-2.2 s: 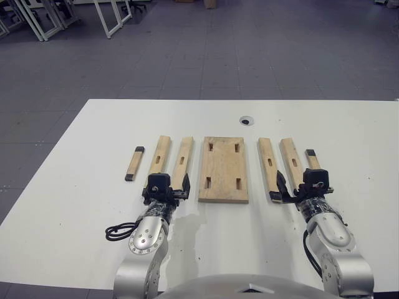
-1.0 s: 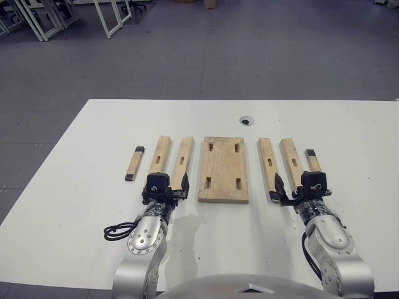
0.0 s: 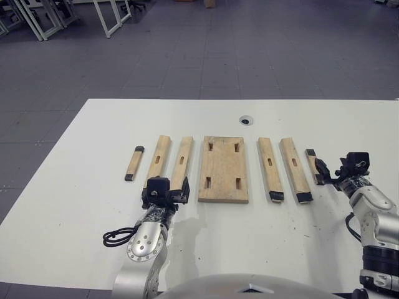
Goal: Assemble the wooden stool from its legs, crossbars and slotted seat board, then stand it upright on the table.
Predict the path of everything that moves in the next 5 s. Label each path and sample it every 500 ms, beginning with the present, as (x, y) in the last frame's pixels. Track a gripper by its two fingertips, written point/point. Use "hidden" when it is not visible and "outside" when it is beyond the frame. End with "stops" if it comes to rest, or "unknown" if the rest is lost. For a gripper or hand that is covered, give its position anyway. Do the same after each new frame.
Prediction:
short wooden crossbar with black ends: (315, 166) (312, 166) (310, 165) (290, 157) (258, 143) (227, 129) (222, 126) (224, 126) (211, 122) (159, 121) (145, 138)
left gripper: (150, 176)/(186, 176) (149, 176)/(185, 176) (149, 175)/(184, 175) (161, 159)/(193, 159) (181, 132)/(207, 134) (201, 106)/(222, 108) (208, 103)/(224, 105) (211, 105)/(224, 108) (202, 105)/(211, 112) (154, 105)/(161, 121) (137, 119)/(147, 127)
right gripper: (315, 158)/(343, 158) (311, 164)/(333, 163) (307, 169)/(323, 168) (288, 164)/(301, 161) (258, 151)/(270, 146) (228, 139)/(239, 131) (222, 140)/(235, 131) (223, 145)/(238, 135) (227, 149)/(246, 138) (237, 159)/(262, 146) (235, 168)/(265, 156)

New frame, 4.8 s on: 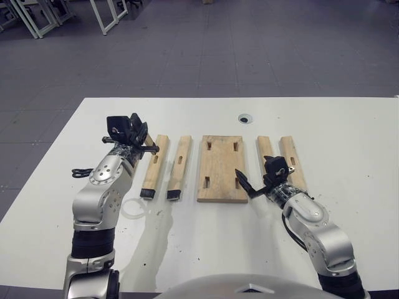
short wooden crossbar with black ends: (144, 134) (148, 145) (146, 148) (151, 152) (154, 154) stops
slotted wooden leg: (156, 167) (153, 166) (153, 168) (159, 170) (164, 174) stops
left gripper: (135, 114)/(146, 123) (141, 126)/(150, 134) (137, 130)/(147, 137) (142, 135)/(152, 141) (147, 139)/(157, 148) (130, 133)/(156, 133) (111, 95)/(145, 94) (112, 80)/(148, 78) (126, 93)/(160, 93) (128, 187)/(167, 187) (136, 212)/(168, 213)
right gripper: (235, 169)/(264, 156) (236, 167)/(265, 154) (238, 162)/(268, 149) (239, 159)/(269, 146) (238, 157)/(269, 145) (238, 156)/(269, 144) (238, 156)/(268, 145) (237, 156)/(267, 145) (237, 153)/(267, 143) (243, 163)/(274, 154) (245, 165)/(276, 157)

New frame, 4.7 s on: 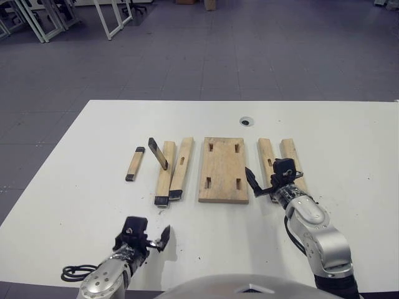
short wooden crossbar with black ends: (158, 154) (156, 154) (152, 152) (174, 108) (213, 67) (229, 68) (239, 73) (251, 76) (259, 76) (253, 92) (236, 132)
slotted wooden leg: (165, 174) (164, 173) (163, 171) (196, 130) (251, 91) (268, 93) (274, 103) (281, 106) (286, 102) (279, 113) (263, 142)
slotted wooden leg: (180, 168) (181, 162) (181, 158) stops
slotted wooden seat board: (223, 169) (223, 169) (223, 169) (223, 169) (223, 169) (223, 169) (223, 169) (223, 169) (223, 169) (218, 177) (208, 195)
left gripper: (129, 224)/(170, 225) (140, 204)/(167, 205) (149, 186)/(166, 187) (176, 154)/(192, 156) (215, 131)/(230, 134) (219, 129)/(232, 133) (214, 124)/(224, 128) (206, 135)/(214, 150) (202, 157)/(207, 188) (203, 161)/(202, 192) (194, 176)/(186, 209)
right gripper: (245, 167)/(276, 159) (245, 163)/(277, 155) (249, 159)/(280, 151) (252, 127)/(273, 124) (243, 100)/(255, 99) (246, 101)/(253, 101) (253, 103)/(252, 107) (259, 103)/(257, 108) (263, 101)/(266, 106) (256, 114)/(263, 116) (243, 151)/(252, 145)

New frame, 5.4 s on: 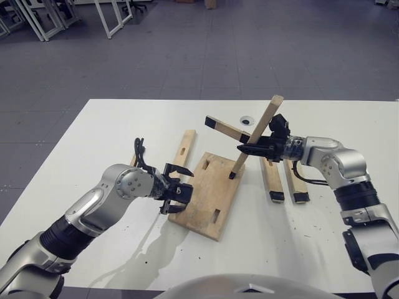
short wooden crossbar with black ends: (228, 130) (228, 144) (223, 141) (230, 141) (232, 142) (235, 142) (240, 142) (245, 142) (251, 144) (249, 144) (244, 144)
slotted wooden leg: (256, 136) (257, 148) (252, 141) (261, 142) (263, 143) (266, 144) (271, 145) (276, 145) (282, 149) (281, 149) (275, 148)
slotted wooden seat board: (208, 195) (213, 198) (214, 195) (218, 196) (220, 198) (222, 200) (226, 200) (229, 201) (231, 202) (230, 202) (227, 201)
left gripper: (194, 176)/(186, 208) (197, 177)/(190, 210) (199, 176)/(195, 210) (202, 176)/(198, 209) (198, 178)/(200, 212) (197, 178)/(203, 213) (199, 179)/(205, 213) (202, 179)/(209, 213) (203, 178)/(211, 211) (197, 179)/(210, 209) (172, 185)/(208, 202)
right gripper: (237, 147)/(246, 139) (238, 163)/(247, 151) (235, 156)/(245, 145) (241, 173)/(250, 161) (279, 133)/(296, 122) outside outside (313, 55)/(322, 58) (283, 55)/(292, 55) (333, 35)/(347, 35) (296, 178)/(315, 177)

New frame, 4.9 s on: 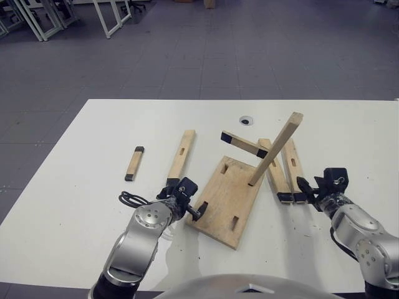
short wooden crossbar with black ends: (244, 145) (243, 143) (246, 141) (246, 141) (246, 141) (246, 141) (246, 141) (246, 141) (246, 141) (244, 147) (240, 155)
slotted wooden leg: (276, 149) (274, 145) (277, 143) (277, 143) (280, 141) (279, 143) (279, 143) (279, 143) (279, 143) (277, 145) (267, 140)
slotted wooden seat board: (226, 201) (228, 200) (231, 198) (231, 198) (231, 198) (231, 198) (231, 198) (231, 198) (231, 198) (240, 206) (257, 210)
slotted wooden leg: (294, 170) (294, 170) (297, 171) (311, 168) (307, 56) (209, 95) (211, 108) (175, 102) (161, 82) (168, 96) (189, 142)
left gripper: (171, 184)/(207, 202) (174, 186)/(210, 203) (181, 179)/(218, 194) (159, 159)/(196, 161) (217, 113)/(226, 116) (245, 107)/(237, 110) (237, 97)/(243, 100) (193, 81)/(199, 84) (181, 58)/(186, 58) (189, 78)/(195, 79) (207, 128)/(216, 137)
right gripper: (297, 177)/(315, 177) (288, 181)/(318, 176) (287, 186)/(311, 181) (310, 184)/(327, 181) (312, 100)/(328, 99) (248, 148)/(257, 135) (244, 164)/(253, 147) (277, 164)/(279, 151) (244, 210)/(262, 199) (254, 221)/(269, 206) (280, 211)/(293, 197)

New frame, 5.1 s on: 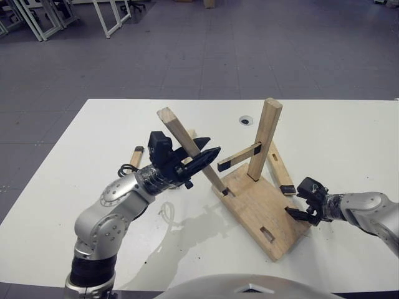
short wooden crossbar with black ends: (239, 157) (239, 156) (239, 155) (239, 154) (239, 154) (240, 153) (241, 154) (236, 153) (232, 152) (230, 156) (237, 154)
slotted wooden leg: (265, 139) (265, 138) (265, 138) (266, 138) (267, 137) (268, 137) (269, 137) (265, 138) (261, 139) (261, 146) (269, 146)
slotted wooden seat board: (261, 211) (260, 210) (259, 208) (258, 207) (258, 207) (257, 206) (257, 206) (251, 206) (245, 206) (235, 212) (237, 210)
slotted wooden leg: (193, 151) (204, 164) (210, 162) (212, 160) (213, 160) (214, 159) (215, 158) (209, 156) (204, 154) (199, 152) (207, 147)
left gripper: (210, 138)/(221, 148) (217, 150)/(227, 159) (223, 151)/(233, 160) (225, 150)/(235, 159) (226, 150)/(236, 159) (227, 149)/(237, 159) (229, 149)/(238, 159) (225, 148)/(232, 159) (220, 147)/(226, 159) (218, 148)/(220, 161) (219, 147)/(221, 165)
right gripper: (285, 209)/(297, 195) (284, 208)/(297, 194) (283, 207)/(296, 193) (272, 194)/(284, 182) (247, 163)/(256, 156) (228, 139)/(235, 135) (229, 141)/(236, 138) (244, 150)/(251, 146) (259, 159)/(265, 154) (257, 218)/(259, 207) (248, 225)/(249, 214)

